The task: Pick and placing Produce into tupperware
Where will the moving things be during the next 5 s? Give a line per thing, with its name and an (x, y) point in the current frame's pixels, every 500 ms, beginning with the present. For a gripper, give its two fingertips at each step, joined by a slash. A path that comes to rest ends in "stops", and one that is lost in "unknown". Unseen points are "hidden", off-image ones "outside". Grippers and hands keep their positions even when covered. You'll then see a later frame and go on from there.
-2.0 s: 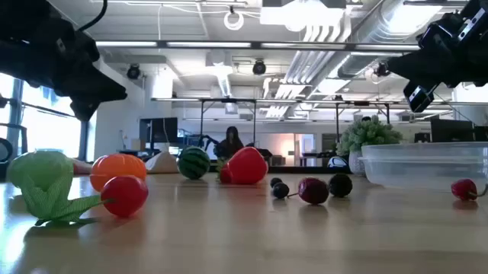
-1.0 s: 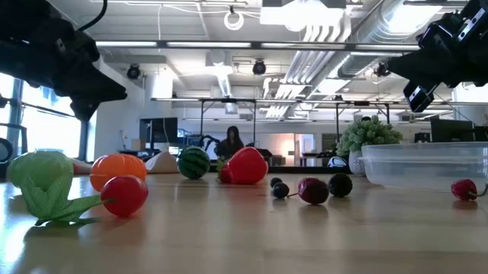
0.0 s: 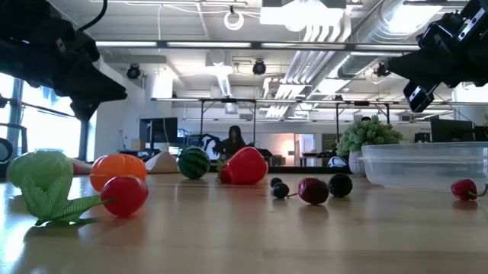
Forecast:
robot's left gripper: (127, 98)/(126, 94) (127, 99)/(126, 95) (128, 96)/(127, 92) (137, 56)/(136, 51) (128, 10)/(125, 4) outside outside (175, 1)/outside (170, 59)/(171, 56) (170, 66)/(171, 63) (182, 85)/(183, 83)
robot's right gripper: (388, 68)/(388, 68) (388, 68)/(388, 68) (388, 68)/(388, 68) (388, 68)/(388, 68) (388, 68)/(388, 68) (385, 65)/(385, 65) outside outside (381, 35)/(381, 35) (407, 132)/(407, 132) (394, 164)/(394, 164)

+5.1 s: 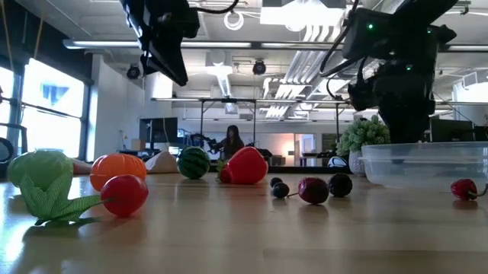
clear plastic tupperware: (436, 166) (429, 166) (369, 165) (314, 163) (287, 162) stops
red bell pepper: (246, 166) (246, 166) (246, 166) (243, 166) (234, 166) stops
robot's left gripper: (184, 87)/(185, 85) (157, 109)/(157, 107) (157, 102)/(158, 100) (157, 103)/(157, 100) (154, 104)/(154, 101) (159, 102)/(159, 99) (191, 105)/(191, 104) (192, 101)/(193, 99) (194, 96)/(194, 93) (169, 66)/(168, 62) (150, 65)/(149, 62)
robot's right gripper: (394, 166)/(394, 166) (363, 170)/(363, 170) (312, 163)/(312, 163) (264, 164)/(264, 164) (250, 160)/(250, 160) (270, 166)/(270, 166) (273, 152)/(273, 152) (289, 96)/(289, 96) (323, 68)/(323, 68) (372, 57)/(372, 57) (402, 51)/(402, 51)

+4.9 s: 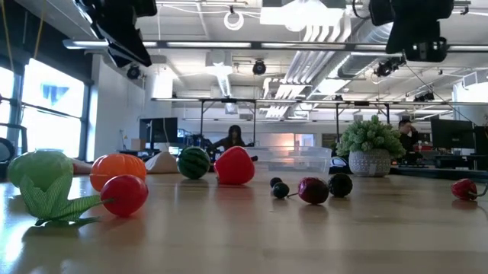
robot's right gripper: (390, 53)/(390, 53) outside outside outside outside outside outside outside outside outside outside

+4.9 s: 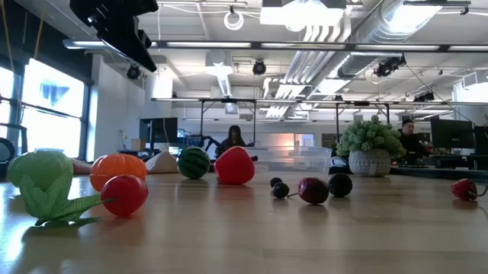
small red fruit: hidden hidden hidden hidden hidden hidden hidden (315, 46) (300, 95) (284, 145) (273, 162)
robot's right gripper: outside outside outside outside outside outside outside (310, 40)/(314, 51) (277, 76)/(281, 82) (282, 145)/(286, 148) (277, 161)/(282, 164)

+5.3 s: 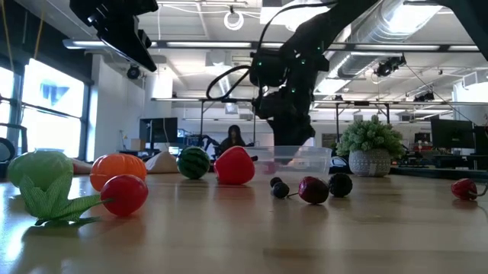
robot's right gripper: (276, 162)/(282, 164) (275, 106)/(280, 112) (343, 44)/(354, 54) (436, 61)/(461, 69) (443, 132)/(480, 143) (451, 171)/outside (447, 197)/(486, 206) (443, 198)/(473, 204) (445, 199)/(463, 202) (450, 200)/(469, 204) (446, 198)/(472, 204)

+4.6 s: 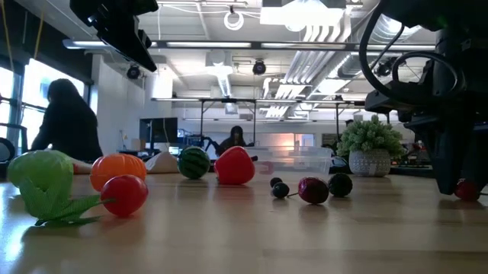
red cherry with stem: (467, 190) (472, 192) (476, 192) (479, 192) (471, 182) (414, 131) (352, 97) (299, 86) (287, 148) (292, 159) (297, 170)
robot's right gripper: (451, 200)/(469, 204) (444, 198)/(474, 205) (458, 200)/outside (468, 203)/outside (470, 203)/outside (421, 161)/(439, 167) (296, 33)/(304, 40) (291, 94)/(296, 98) (283, 151)/(288, 153) (288, 161)/(294, 163) (279, 160)/(285, 162)

